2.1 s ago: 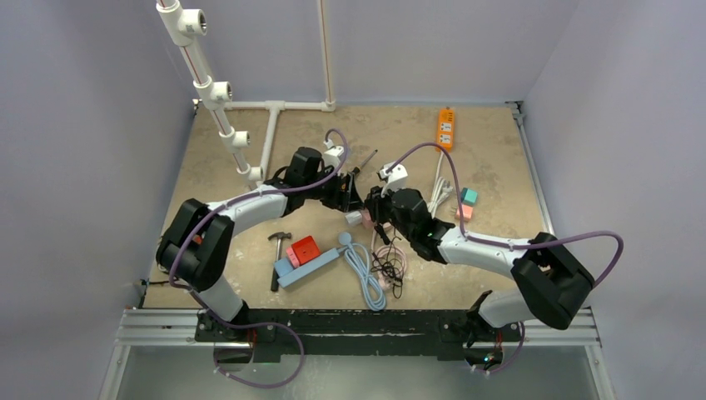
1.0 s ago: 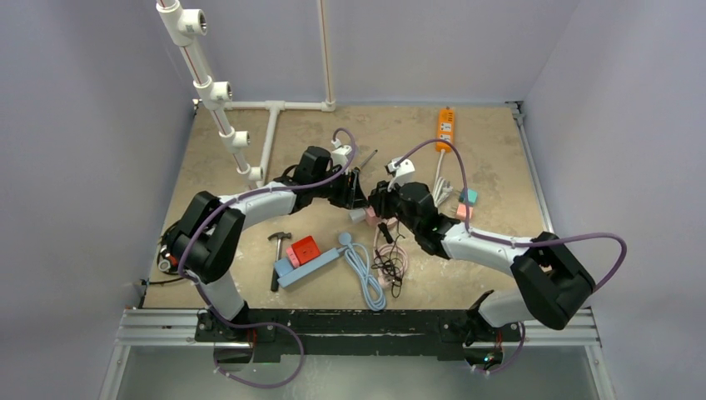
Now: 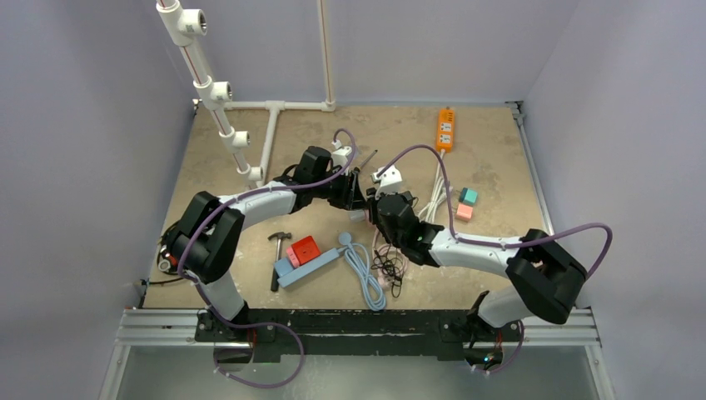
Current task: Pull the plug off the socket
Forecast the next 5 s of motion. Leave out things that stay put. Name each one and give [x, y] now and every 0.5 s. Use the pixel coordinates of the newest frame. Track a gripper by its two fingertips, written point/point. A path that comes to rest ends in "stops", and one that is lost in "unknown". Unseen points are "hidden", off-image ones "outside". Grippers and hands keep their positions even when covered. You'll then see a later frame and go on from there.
small black plug with short lead: [373, 206] [377, 202] [378, 202] [378, 202] [378, 203] [375, 205] [377, 200] [384, 195] [406, 173] [435, 146] [467, 151]
robot's left gripper: [360, 204]/[367, 207] [364, 203]/[370, 206] [363, 205]/[369, 207] [363, 205]/[369, 207] [365, 204]/[371, 206] [363, 204]/[369, 206] [364, 204]/[369, 206] [362, 203]/[371, 207] [350, 187]/[370, 197] [339, 175]/[362, 186] [339, 178]/[362, 188]
robot's right gripper: [367, 199]/[376, 197] [372, 196]/[380, 194] [369, 199]/[377, 197] [368, 200]/[377, 197] [373, 197]/[381, 195] [369, 198]/[378, 196] [370, 196]/[379, 194] [374, 190]/[383, 188] [398, 150]/[407, 149] [429, 108]/[440, 109] [477, 143]/[486, 146]

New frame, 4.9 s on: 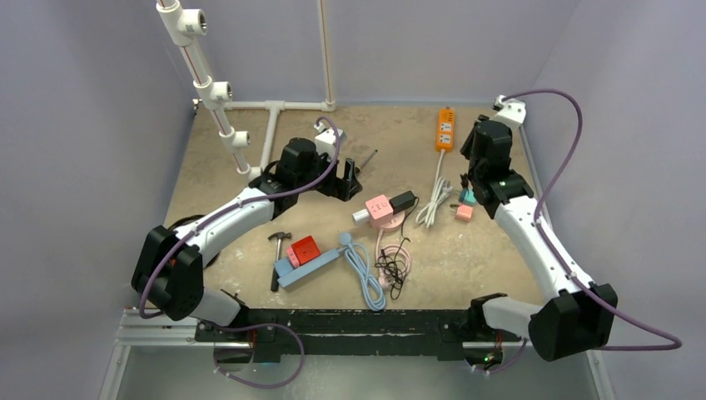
small black plug with short lead: [468, 149] [464, 165] [460, 181] stops
robot's left gripper: [338, 177]/[361, 187] [343, 181]/[365, 193] [347, 187]/[369, 199] [351, 197]/[372, 209] [349, 195]/[371, 208] [325, 170]/[350, 183] [324, 177]/[349, 189] [325, 179]/[351, 192] [327, 185]/[352, 198] [325, 193]/[348, 208] [332, 207]/[352, 225]
robot's right gripper: [474, 135]/[484, 138] [465, 164]/[473, 167] [463, 180]/[471, 184] [453, 174]/[476, 186] [428, 160]/[455, 165] [371, 199]/[398, 190] [366, 218]/[393, 208] [369, 215]/[393, 208] [369, 215]/[391, 208] [370, 215]/[388, 209] [361, 219]/[378, 210]

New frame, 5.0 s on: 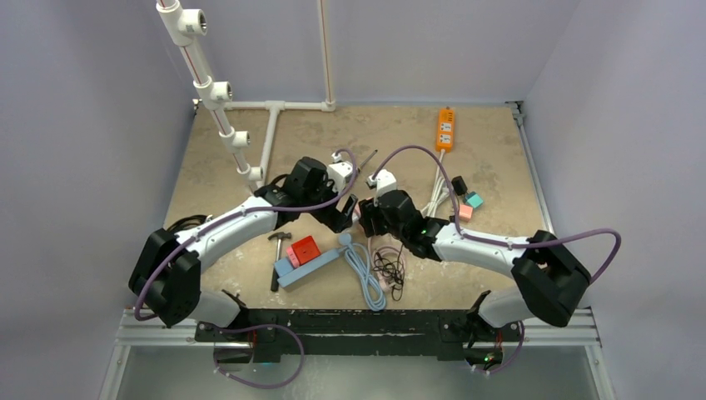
robot's left gripper: [332, 207]/[352, 224] [340, 215]/[355, 231] [343, 218]/[354, 229] [346, 219]/[353, 226] [348, 220]/[354, 226] [346, 217]/[353, 223] [345, 217]/[352, 222] [344, 215]/[350, 221] stops

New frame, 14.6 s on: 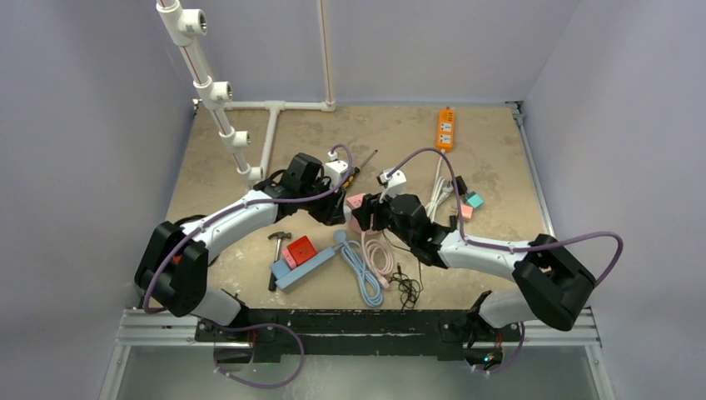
pink cube socket: [357, 206] [356, 204] [355, 203] [358, 203] [362, 203] [366, 202] [366, 206] [364, 215] [366, 217] hidden [366, 219]
white plug adapter: [344, 212] [343, 210] [342, 209] [341, 207] [339, 204] [337, 201] [345, 193] [375, 187] [437, 209] [444, 219] [438, 228]
robot's left gripper: [336, 214]/[342, 218] [338, 213]/[344, 217] [334, 210]/[340, 214] [337, 211]/[343, 216] [337, 211]/[343, 215] [331, 204]/[338, 208] [326, 195]/[333, 200] [365, 190]/[371, 195] [432, 208]/[437, 214] [440, 220]/[446, 225] [435, 208]/[454, 225]
robot's right gripper: [356, 209]/[373, 203] [357, 208]/[375, 202] [352, 204]/[370, 200] [358, 208]/[375, 202] [358, 206]/[376, 201] [363, 205]/[381, 201] [358, 213]/[379, 205] [383, 181]/[413, 177] [464, 168]/[488, 182] [470, 171]/[492, 189] [469, 172]/[492, 190]

